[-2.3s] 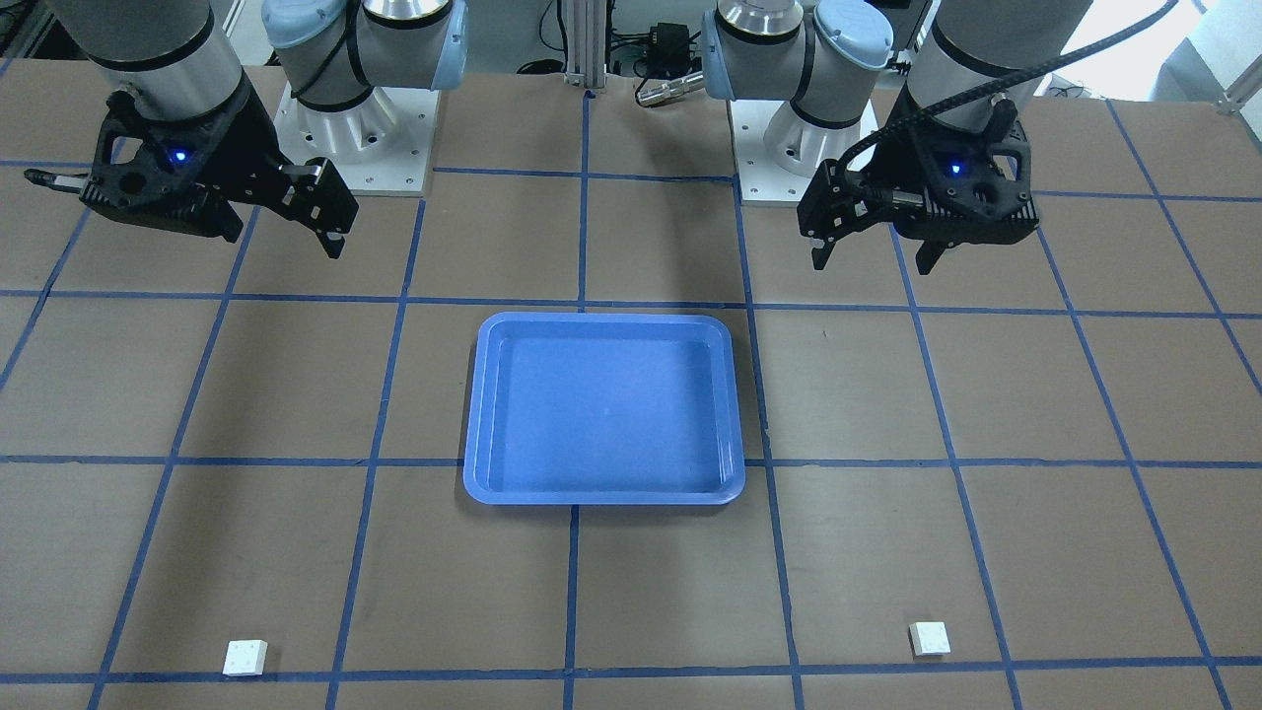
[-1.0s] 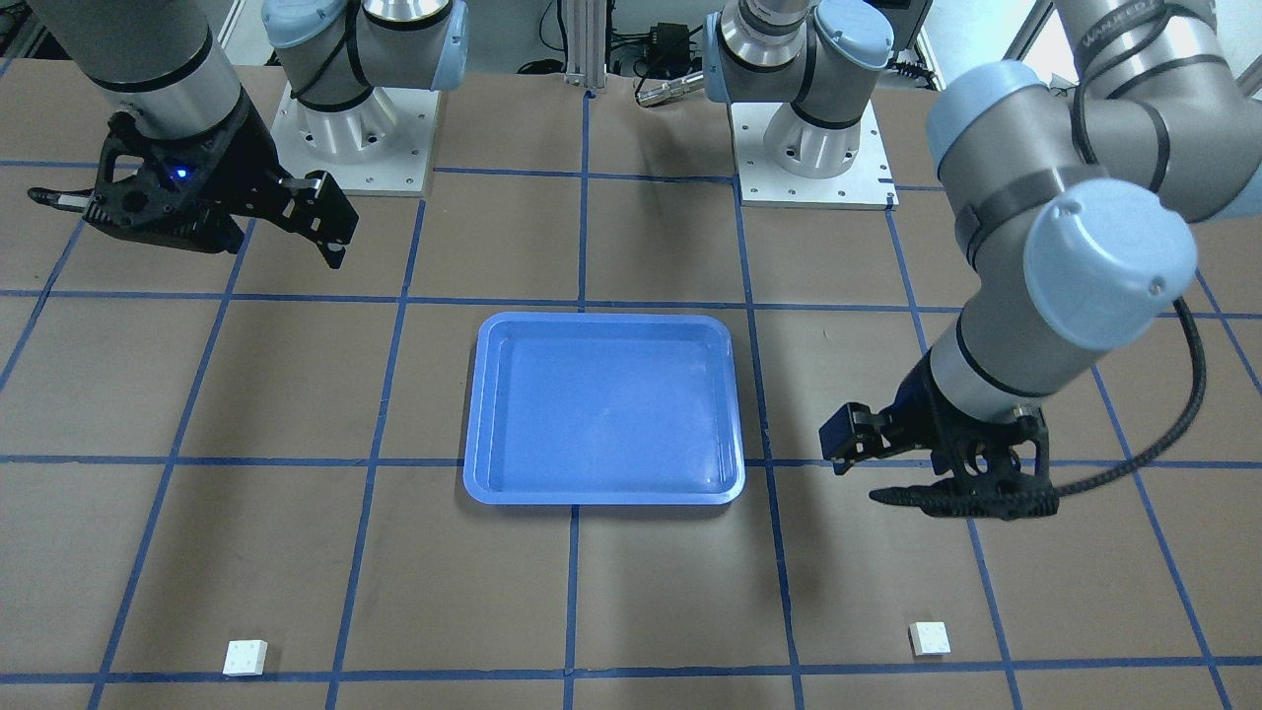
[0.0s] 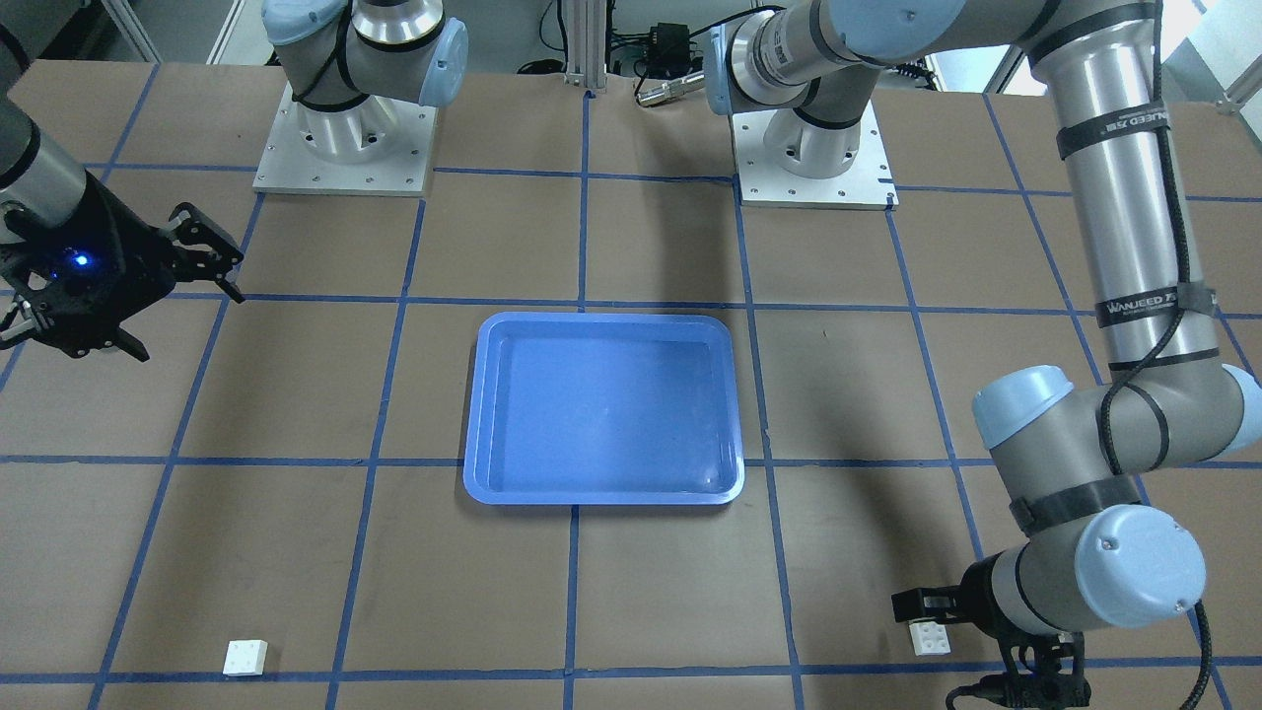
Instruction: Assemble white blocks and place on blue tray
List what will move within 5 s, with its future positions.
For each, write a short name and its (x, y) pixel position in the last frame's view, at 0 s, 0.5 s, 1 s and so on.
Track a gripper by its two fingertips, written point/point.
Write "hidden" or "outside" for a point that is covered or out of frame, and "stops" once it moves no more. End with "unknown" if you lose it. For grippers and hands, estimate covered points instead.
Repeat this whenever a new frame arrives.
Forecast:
robot's left gripper: (981, 611)/(905, 612) (968, 632)/(897, 636) (942, 637)/(897, 639) (938, 637)/(909, 637) (896, 610)/(866, 609) (777, 503)/(748, 503) (668, 431)/(640, 432) (630, 423)/(604, 424) (624, 413)/(599, 415) (618, 401)/(593, 404) (622, 399)/(589, 403)
robot's right gripper: (239, 299)/(152, 350) (200, 337)/(134, 411) (164, 404)/(111, 487) (162, 445)/(118, 529) (154, 535)/(115, 627) (168, 566)/(143, 658) (209, 582)/(193, 669) (232, 601)/(217, 688) (235, 611)/(220, 695) (240, 614)/(227, 691) (242, 619)/(231, 686)

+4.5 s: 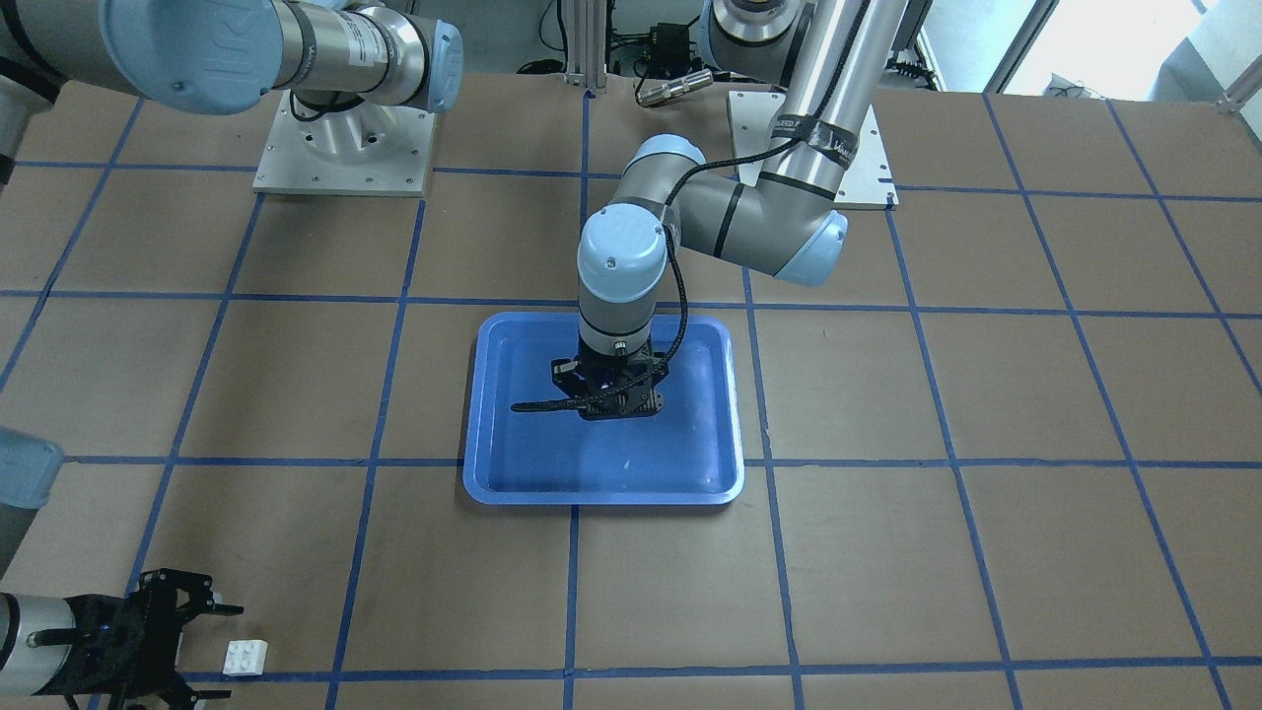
small white block: (245, 657) (245, 657) (245, 655) (263, 623) (307, 549) (352, 476) (409, 432) (477, 415) (544, 397) (559, 396) (570, 395)
robot's left gripper: (619, 402)/(594, 404) (620, 400)/(590, 403) (638, 395)/(579, 401) (665, 385)/(599, 393) (680, 375)/(616, 379) (681, 374)/(618, 375) (659, 378)/(627, 379) (642, 383)/(641, 383) (635, 385)/(634, 385) (633, 391)/(633, 391) (630, 396)/(630, 396)
robot's right gripper: (240, 614)/(227, 691) (242, 619)/(231, 686) (241, 634)/(235, 672) (231, 626)/(225, 660) (257, 566)/(250, 602) (327, 465)/(324, 499) (423, 404)/(422, 433) (496, 385)/(494, 411) (539, 383)/(538, 408) (560, 389)/(560, 413) (567, 388)/(568, 412)

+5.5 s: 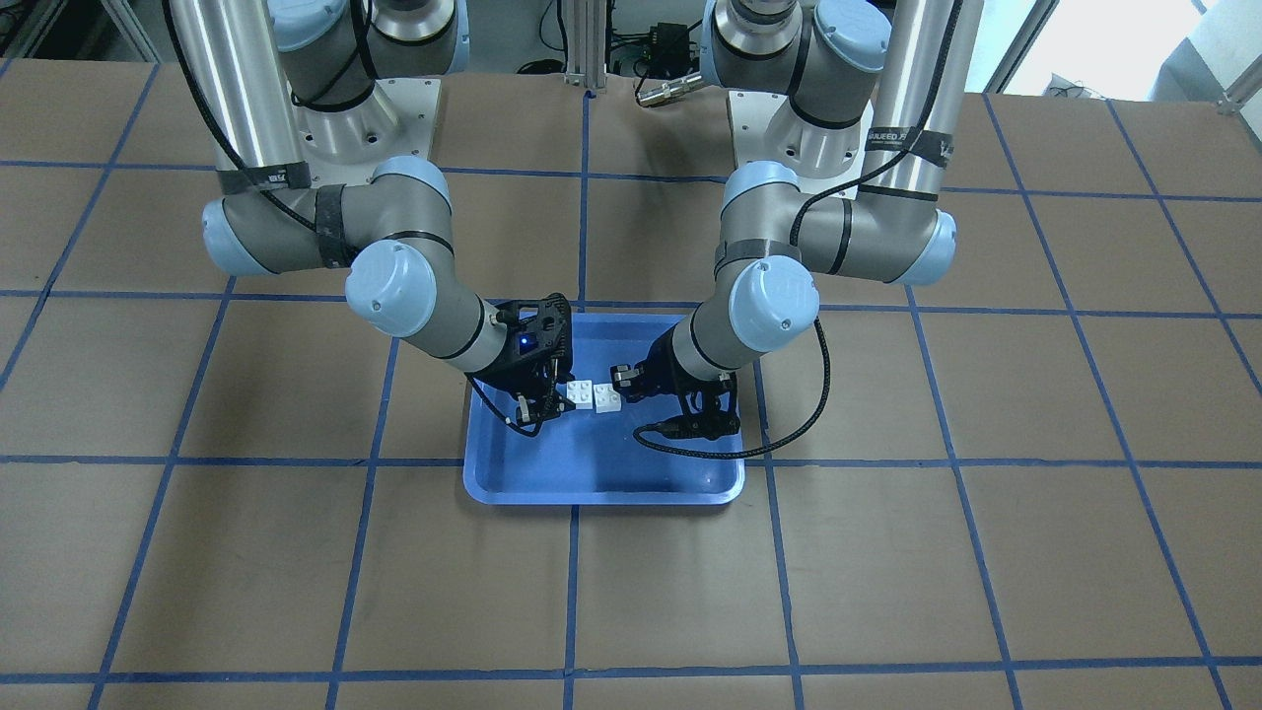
robot's right gripper: (570, 381)/(571, 404) (571, 380)/(572, 403) (575, 380)/(575, 404) (575, 382)/(573, 407) (569, 359)/(553, 421) (543, 334)/(502, 394) (476, 340)/(404, 384) (363, 336)/(276, 369) (303, 307)/(204, 329) (285, 299)/(187, 296) (257, 273)/(157, 252)

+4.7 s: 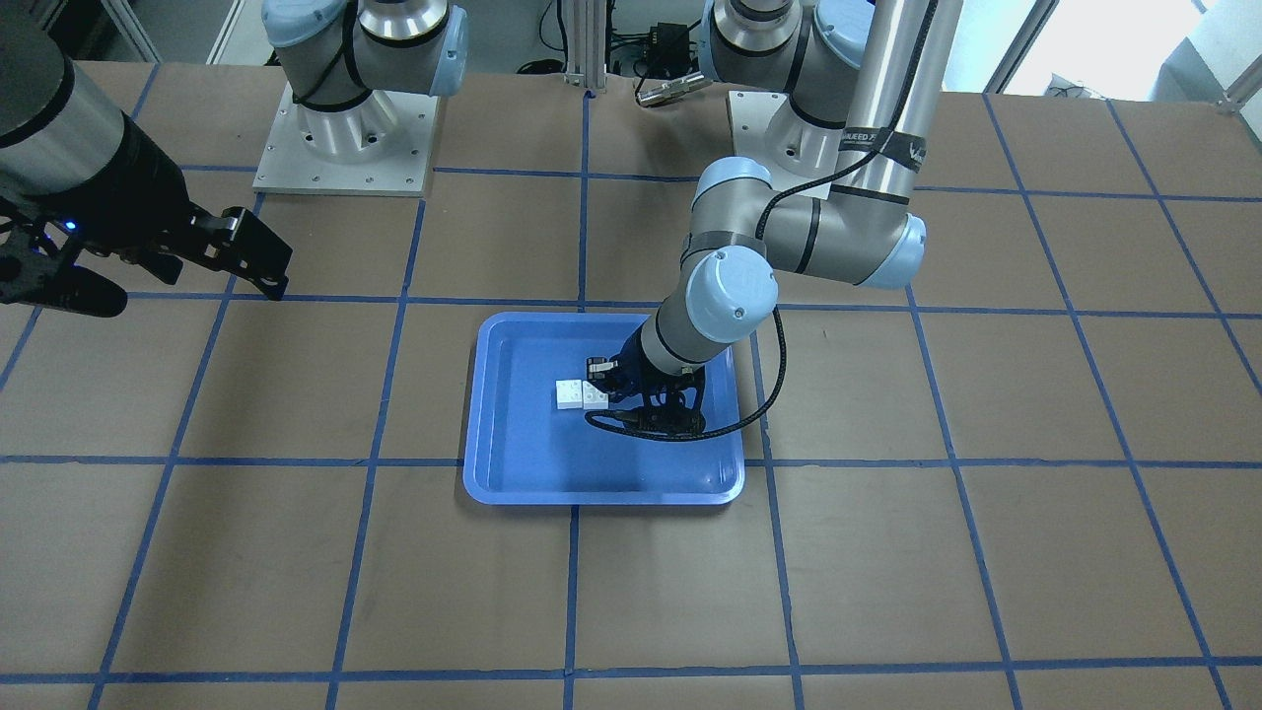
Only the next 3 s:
robot's left gripper: (611, 395)/(611, 395) (617, 403)/(616, 403) (645, 400)/(645, 400) (716, 372)/(716, 372) (803, 329)/(773, 327) (902, 267)/(812, 257) (934, 234)/(838, 227)
robot's right gripper: (278, 290)/(181, 275) (251, 262)/(150, 239) (317, 258)/(217, 236) (342, 251)/(244, 231) (343, 246)/(244, 232) (337, 239)/(237, 225) (338, 232)/(239, 220)

